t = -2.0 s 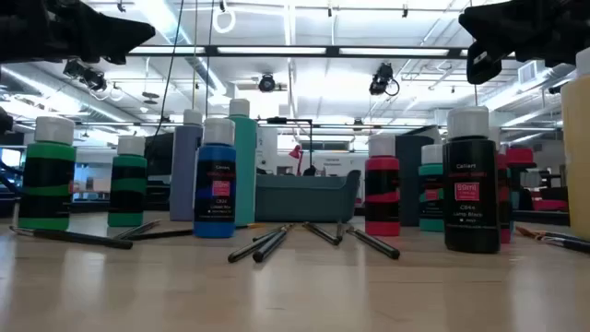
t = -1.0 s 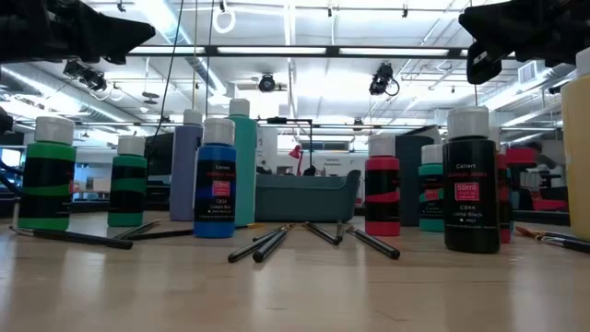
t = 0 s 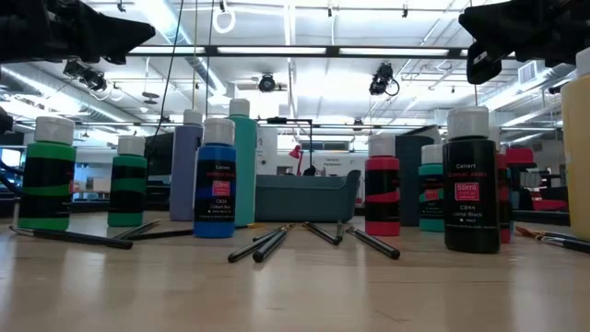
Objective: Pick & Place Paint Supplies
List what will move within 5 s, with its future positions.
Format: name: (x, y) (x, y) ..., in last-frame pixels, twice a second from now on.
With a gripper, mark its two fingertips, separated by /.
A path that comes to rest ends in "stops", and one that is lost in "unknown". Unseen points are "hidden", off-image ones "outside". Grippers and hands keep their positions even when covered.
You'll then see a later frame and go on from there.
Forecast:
tall purple paint bottle: (188, 167) (188, 167) (188, 167) (188, 167) (188, 167) (188, 167) (190, 167) (194, 167) (194, 167) (200, 155) (225, 93)
robot's left gripper: (156, 34)/(152, 32) (156, 34)/(152, 32) (156, 34)/(152, 32) (156, 32)/(152, 30) (158, 37)/(152, 30) (187, 55)/(184, 44) (200, 113)/(203, 108) (206, 106)/(209, 100) (207, 130)/(212, 127) (211, 125)/(214, 122) (232, 48)/(237, 44)
robot's right gripper: (463, 15)/(458, 20) (463, 15)/(458, 20) (463, 15)/(458, 20) (463, 15)/(458, 20) (462, 13)/(458, 18) outside (442, 3)/(442, 6) (437, 2)/(436, 10) outside/(425, 11) stops

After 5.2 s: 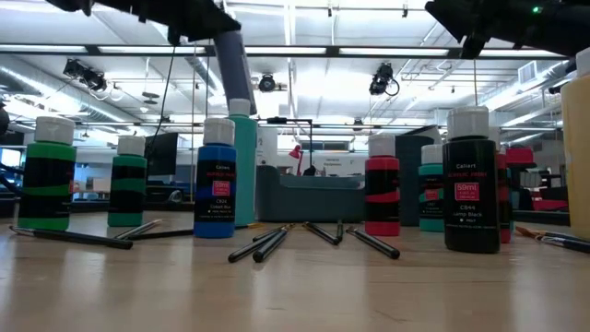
tall purple paint bottle: (235, 68) (264, 125) (257, 161) hidden hidden hidden hidden hidden hidden hidden hidden
gray-blue plastic caddy: (315, 196) (315, 196) (298, 196) (261, 196) stops
robot's left gripper: (234, 30)/(239, 25) (267, 90)/(273, 87) (264, 120)/(270, 119) (247, 139)/(253, 139) (237, 142)/(247, 142) (229, 127)/(239, 126) (218, 50)/(223, 44) (196, 22)/(196, 11) stops
robot's right gripper: outside/(424, 6) outside/(426, 4) outside/(426, 4) outside/(425, 4) outside/(424, 7) outside/(424, 6) outside/(404, 4) (308, 10)/(311, 23) (228, 49)/(237, 64) (223, 93)/(232, 109) (227, 109)/(232, 117)

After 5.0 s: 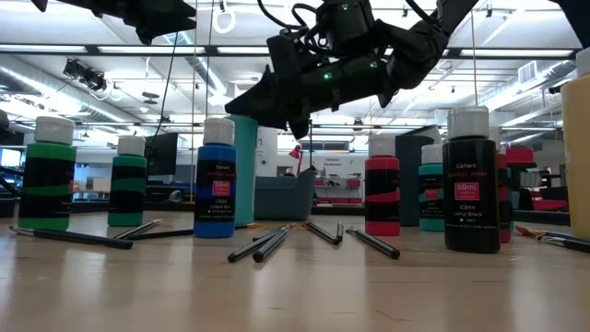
tall teal paint bottle: (238, 165) (246, 127) (260, 113) (260, 156) (253, 172) stops
robot's right gripper: (227, 109)/(232, 117) (237, 57)/(241, 65) (261, 72)/(266, 77) (246, 118)/(251, 120) (244, 138)/(250, 140) (243, 132)/(254, 135) (252, 70)/(260, 75) outside outside outside outside/(511, 32)

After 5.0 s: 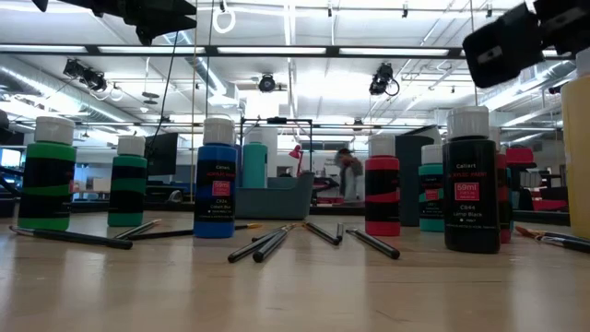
tall yellow paint bottle: (586, 149) (586, 149) (585, 149) (549, 68) (452, 40) (342, 30) (299, 110) (293, 155) (293, 172) stops
robot's right gripper: outside/(511, 32) outside/(528, 57) outside/(535, 60) outside outside outside (266, 78)/(270, 80) (263, 123)/(267, 125) (265, 135)/(270, 136) (264, 135)/(269, 136) (261, 122)/(266, 124)

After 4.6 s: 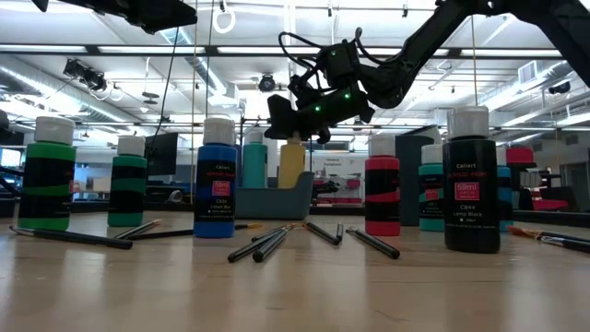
robot's left gripper: (196, 21)/(195, 15) (196, 21)/(195, 15) (196, 21)/(194, 15) (196, 21)/(195, 15) (196, 21)/(194, 15) (198, 17)/(196, 9) (182, 50)/(173, 34) (183, 60)/(172, 43) (180, 59)/(167, 43) (195, 73)/(182, 57) (174, 103)/(160, 92)
robot's right gripper: (264, 135)/(269, 136) (260, 122)/(264, 123) (255, 84)/(263, 90) (244, 26)/(247, 37) outside outside (262, 16)/(260, 35) (305, 40)/(301, 57) (333, 28)/(328, 43) (334, 52)/(333, 64) (322, 28)/(325, 39)

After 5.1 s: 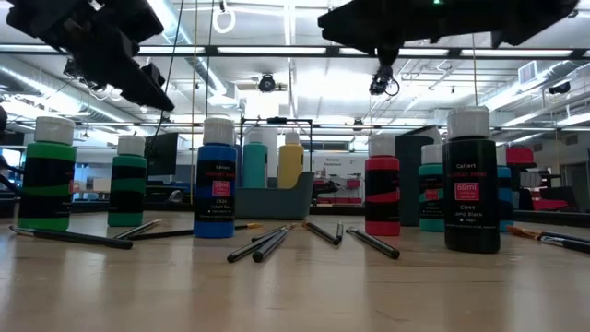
robot's left gripper: (170, 110)/(156, 101) (147, 143)/(132, 135) (148, 154)/(138, 150) (205, 90)/(207, 87) (217, 128)/(222, 127) (220, 169)/(227, 170) (220, 169)/(228, 171) (224, 153)/(231, 155) (227, 97)/(228, 92) (179, 63)/(172, 50) (137, 82)/(120, 68)
robot's right gripper: (317, 24)/(321, 35) (316, 46)/(321, 55) (316, 52)/(321, 60) (316, 52)/(321, 60) (315, 51)/(321, 60) (315, 49)/(320, 58) (315, 49)/(320, 58) (314, 45)/(319, 55) stops

